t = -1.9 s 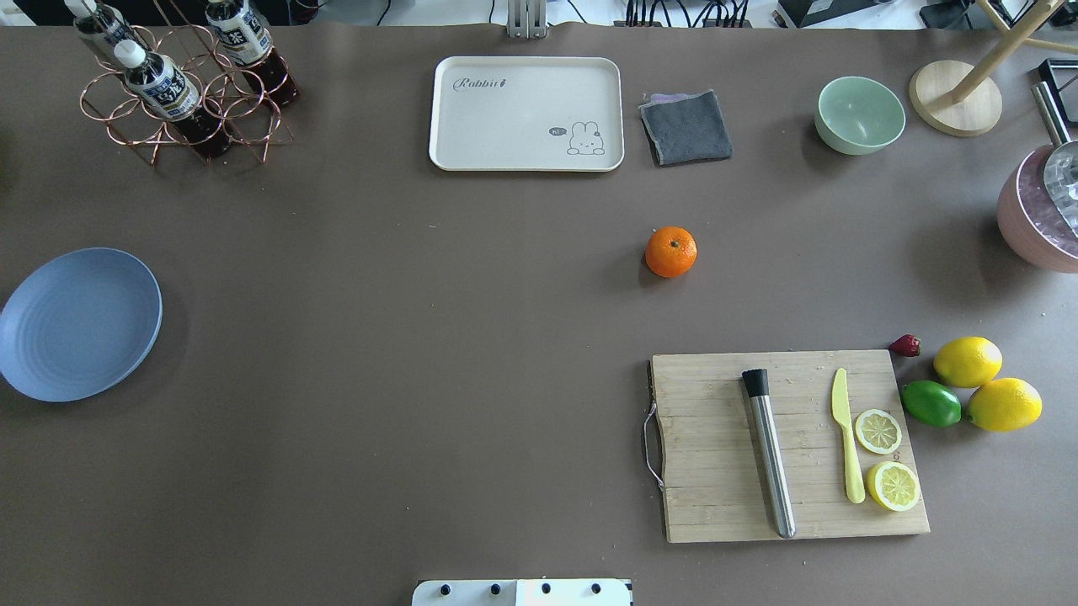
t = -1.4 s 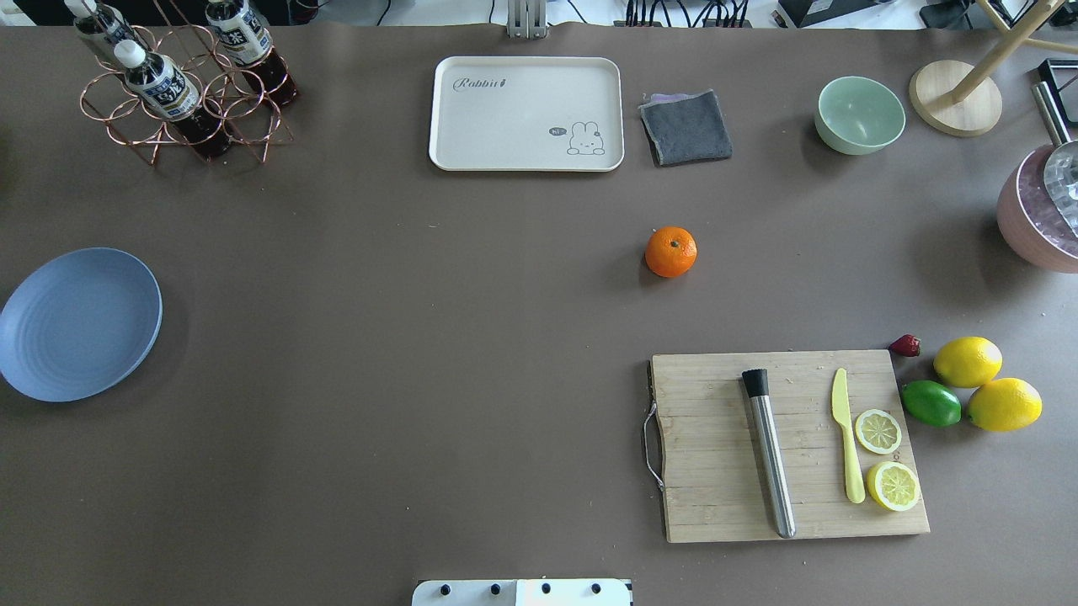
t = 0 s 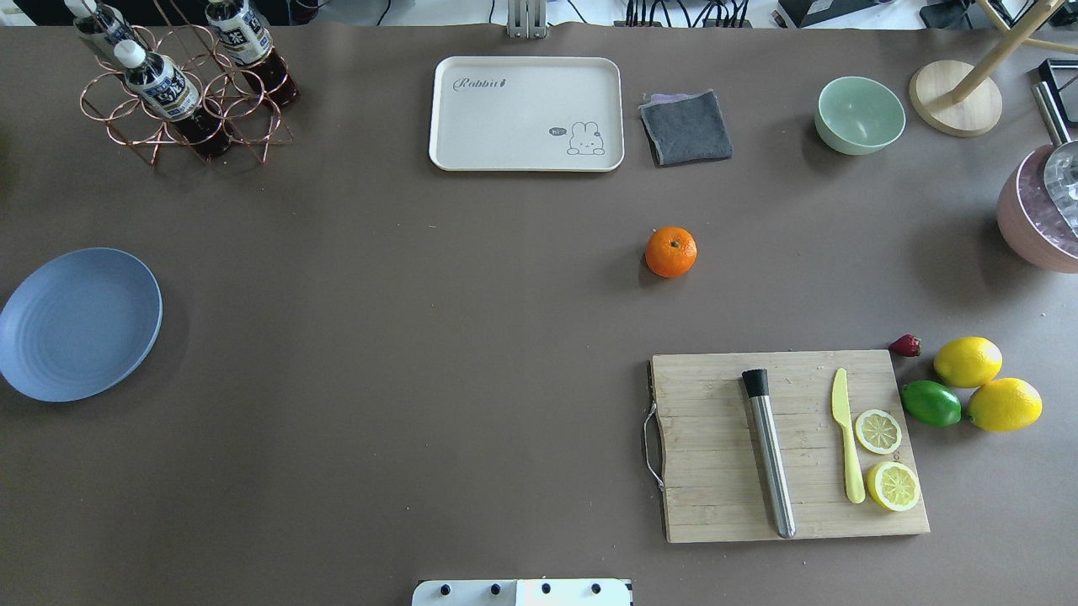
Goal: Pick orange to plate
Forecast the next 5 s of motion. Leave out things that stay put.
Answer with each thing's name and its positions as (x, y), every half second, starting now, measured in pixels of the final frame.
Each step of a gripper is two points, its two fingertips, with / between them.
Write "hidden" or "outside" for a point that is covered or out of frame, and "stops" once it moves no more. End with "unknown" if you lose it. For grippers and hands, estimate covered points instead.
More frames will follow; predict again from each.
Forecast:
blue plate: (78, 325) (78, 325) (78, 325) (78, 325) (78, 325) (78, 325) (78, 325) (78, 325) (79, 324) (95, 317) (192, 278)
robot's left gripper: outside outside outside outside outside outside outside/(12, 306) outside/(27, 313) (14, 312)/(16, 312) (30, 300)/(31, 300) (113, 285)/(115, 285)
robot's right gripper: outside outside outside outside outside outside outside outside outside outside (1043, 259)/outside

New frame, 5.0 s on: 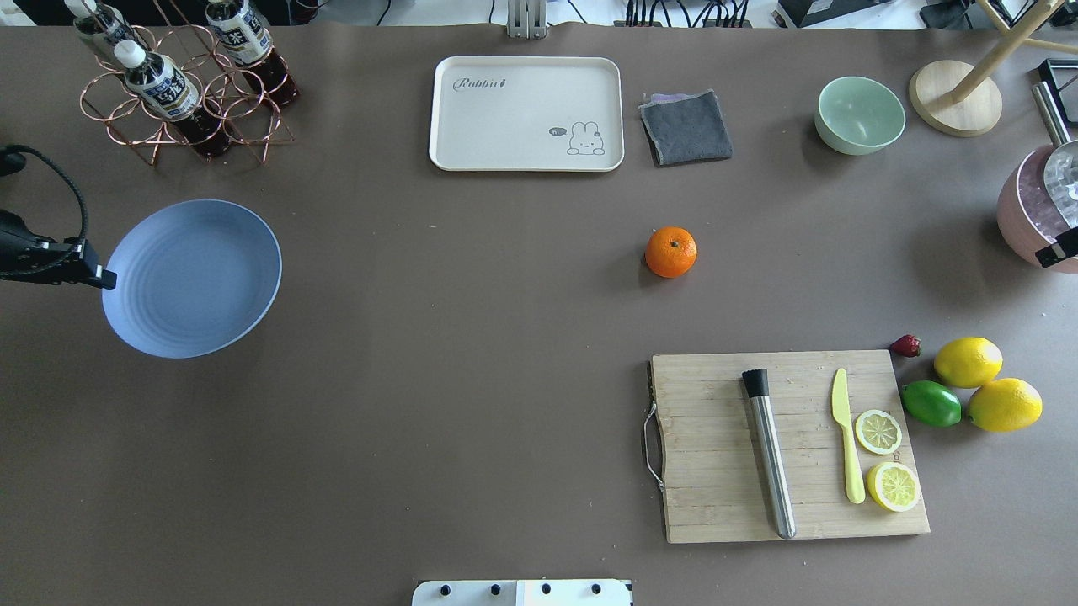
blue plate: (192, 278) (339, 302) (437, 332) (511, 368) (552, 391) stops
orange: (670, 253) (670, 253) (670, 253) (670, 253) (670, 253) (670, 253) (670, 252) (627, 280) (548, 361) (540, 395) (538, 410)
robot's left gripper: (113, 285)/(115, 285) (263, 320)/(265, 319) (400, 374)/(402, 373) (466, 409)/(468, 408) (463, 413)/(492, 403) (446, 416)/(503, 397) (446, 413)/(503, 393) (403, 364)/(462, 343) (287, 299)/(347, 287) (273, 292)/(333, 281) (261, 287)/(322, 275)
robot's right gripper: (1043, 259)/outside (886, 226)/(943, 219) (757, 239)/(818, 233) (688, 253)/(749, 247) (659, 252)/(718, 247) (644, 251)/(702, 246) (647, 253)/(694, 250) (598, 266)/(645, 268) (518, 377)/(568, 379) (512, 412)/(562, 411) (517, 392)/(583, 392)

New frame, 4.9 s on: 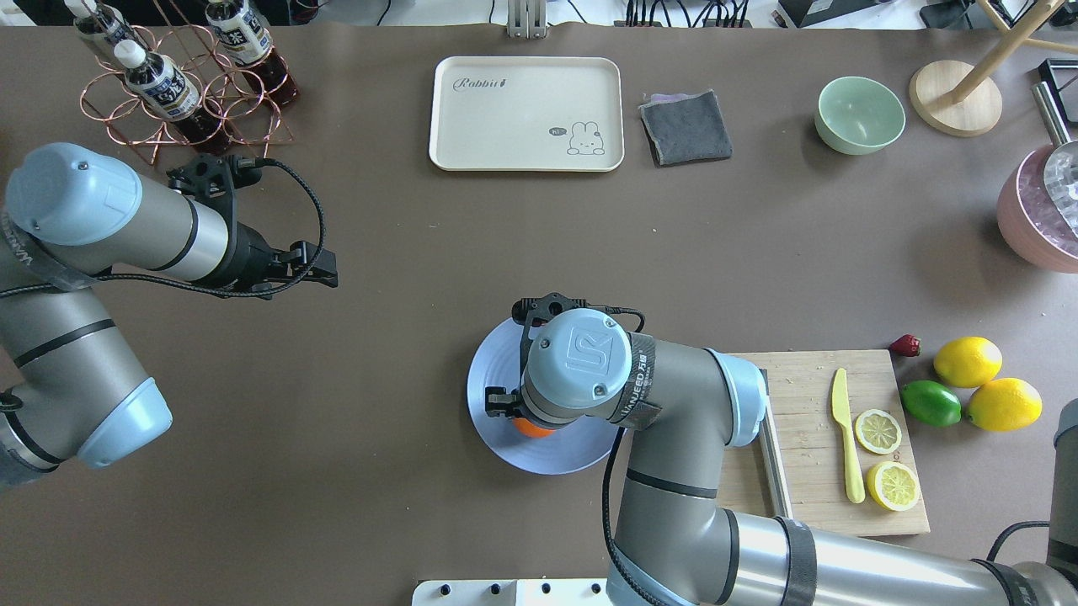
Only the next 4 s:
robot's left gripper: (270, 292)/(331, 280) (175, 251)/(236, 247) outside outside outside outside stops
robot's right gripper: (512, 405)/(570, 405) (599, 325)/(665, 325) (814, 271)/(877, 256) (1048, 269)/outside outside outside outside stops

